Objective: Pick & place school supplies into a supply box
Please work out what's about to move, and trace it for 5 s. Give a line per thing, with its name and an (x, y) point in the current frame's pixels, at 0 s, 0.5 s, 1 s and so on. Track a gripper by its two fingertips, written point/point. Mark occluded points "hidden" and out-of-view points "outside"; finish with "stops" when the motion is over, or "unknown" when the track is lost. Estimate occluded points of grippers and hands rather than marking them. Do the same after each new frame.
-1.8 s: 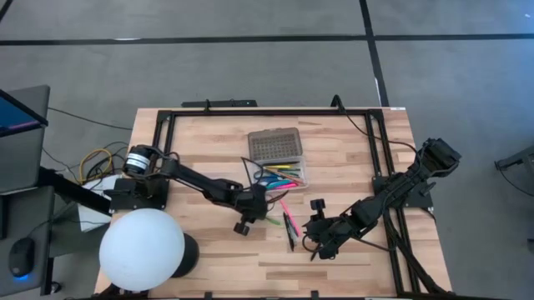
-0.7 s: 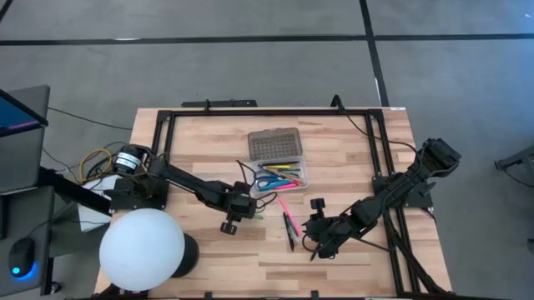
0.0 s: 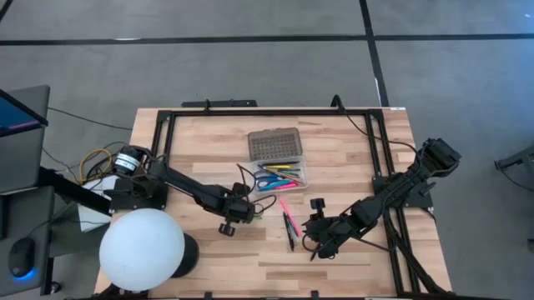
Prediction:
green pen: (244, 212) (243, 213) (248, 207) (253, 201) (264, 184) (274, 169) stops
robot's left gripper: (239, 210)/(238, 213) (237, 210)/(237, 211) (237, 206)/(236, 208) (242, 200)/(241, 202) (261, 180)/(261, 182) (274, 168)/(274, 170) (271, 168)/(271, 171) (272, 164)/(272, 171) (270, 175)/(268, 182) (251, 176)/(249, 184) (238, 180)/(237, 188)
robot's right gripper: (303, 231)/(302, 226) (301, 227)/(301, 223) (301, 227)/(301, 223) (301, 227)/(301, 223) (302, 227)/(301, 223) (302, 227)/(302, 222) (303, 226)/(303, 221) (303, 226)/(303, 221) (304, 226)/(303, 221) (302, 224)/(302, 220) (293, 221)/(293, 217)

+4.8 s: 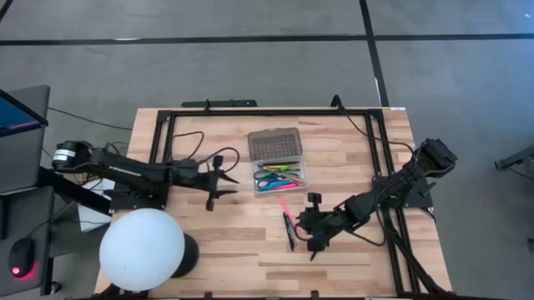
robot's right gripper: (296, 224)/(296, 219) (290, 218)/(292, 214) (288, 211)/(290, 207) (301, 228)/(302, 224) (313, 241)/(312, 236) (321, 250)/(319, 245) (321, 247)/(320, 243) (326, 238)/(326, 234) (325, 233)/(325, 232) stops

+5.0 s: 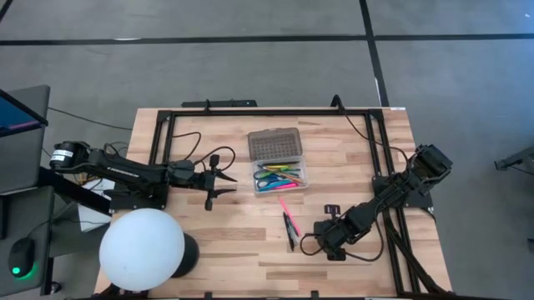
black pen: (324, 235) (323, 233) (317, 219) (298, 195) (281, 175) stops
robot's right gripper: (323, 234)/(323, 231) (322, 233)/(322, 232) (317, 218)/(317, 217) (284, 184)/(284, 183) (285, 176)/(285, 175) (285, 177)/(286, 174) (286, 179)/(286, 173) (288, 204)/(289, 199) (292, 214)/(294, 209) stops

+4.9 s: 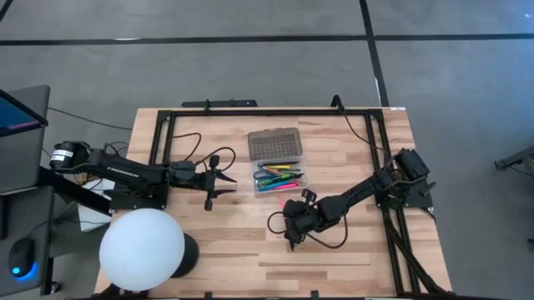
black pen: (288, 232) (278, 252) (278, 255) (278, 256) (278, 256) (278, 256) (278, 256) (278, 256) (279, 256) (282, 253) (282, 247)
gray pen: (291, 228) hidden hidden hidden (303, 232) stops
robot's left gripper: (237, 182)/(237, 190) (237, 182)/(237, 190) (237, 186)/(236, 194) (241, 209)/(238, 217) (271, 232)/(267, 239) (274, 248)/(269, 254) (277, 257)/(271, 263) (279, 258)/(274, 264) (280, 251)/(275, 257) (280, 242)/(276, 247) (275, 239)/(275, 240)
robot's right gripper: (289, 216)/(291, 212) (289, 219)/(291, 214) (291, 219)/(292, 214) (296, 218)/(298, 213) (302, 215)/(303, 210) (309, 212)/(311, 207) stops

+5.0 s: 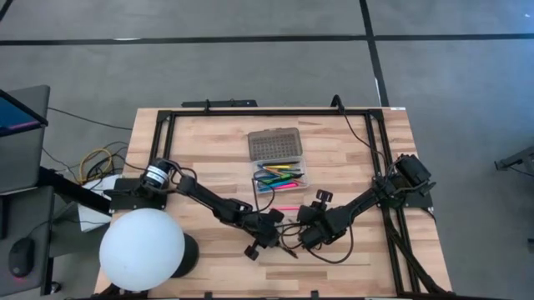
black pen: (282, 247) (281, 243) (279, 240) (276, 235) (273, 231) (270, 225) (268, 217) (271, 203) (278, 186) (282, 175) (283, 175)
robot's left gripper: (275, 239)/(275, 240) (274, 236)/(273, 237) (270, 232)/(269, 233) (269, 231)/(268, 232) (267, 227)/(267, 228) (268, 219)/(268, 220) (270, 208)/(270, 209) (271, 186)/(271, 188) (273, 173)/(273, 175) (277, 171)/(278, 173) (277, 170)/(278, 173)

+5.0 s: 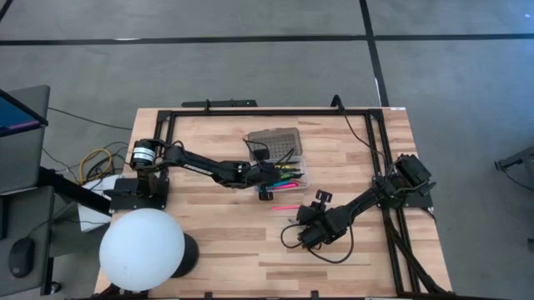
robot's left gripper: (277, 170)/(278, 173) (278, 169)/(278, 176) (279, 182)/(278, 188) (268, 193)/(267, 197) (251, 201)/(250, 205) (250, 206)/(248, 210) (249, 211)/(247, 215) (250, 209)/(248, 213) stops
robot's right gripper: (308, 212)/(309, 208) (308, 212)/(309, 208) (308, 213)/(309, 208) (307, 214)/(309, 210) (301, 210)/(302, 205) (297, 210)/(298, 206) (290, 228)/(290, 223) (292, 225)/(292, 220) (296, 225)/(297, 220) stops

